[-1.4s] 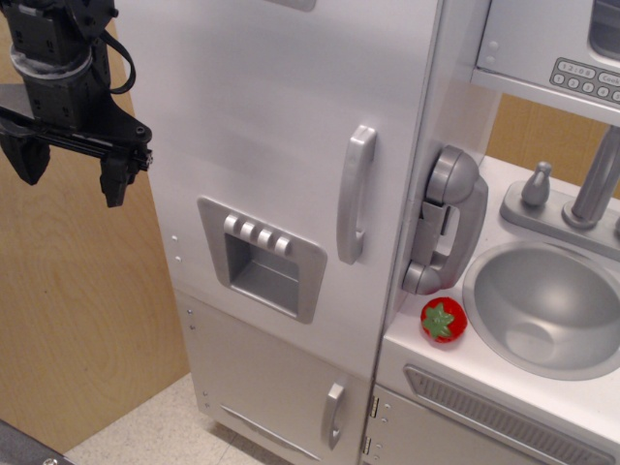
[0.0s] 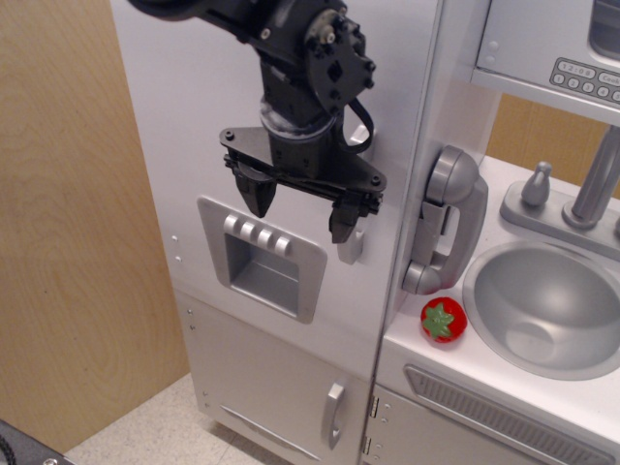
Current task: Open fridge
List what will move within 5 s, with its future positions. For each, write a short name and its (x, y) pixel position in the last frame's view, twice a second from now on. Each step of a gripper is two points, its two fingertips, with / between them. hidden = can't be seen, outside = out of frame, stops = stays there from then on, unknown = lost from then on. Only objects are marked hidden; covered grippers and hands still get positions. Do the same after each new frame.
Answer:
silver fridge door with dispenser: (277, 165) (277, 165) (277, 165) (265, 174) (247, 186) (235, 192) (235, 192) (235, 192) (235, 192) (212, 199) (175, 213)
black robot gripper: (260, 217)/(339, 242) (287, 198)/(361, 225) (315, 198)/(361, 217) (288, 225)/(320, 238) (248, 236)/(278, 250) (213, 243)/(271, 272) (245, 274)/(326, 316) (352, 323)/(437, 371) (381, 273)/(465, 307) (320, 288)/(401, 327) (232, 318)/(310, 368)

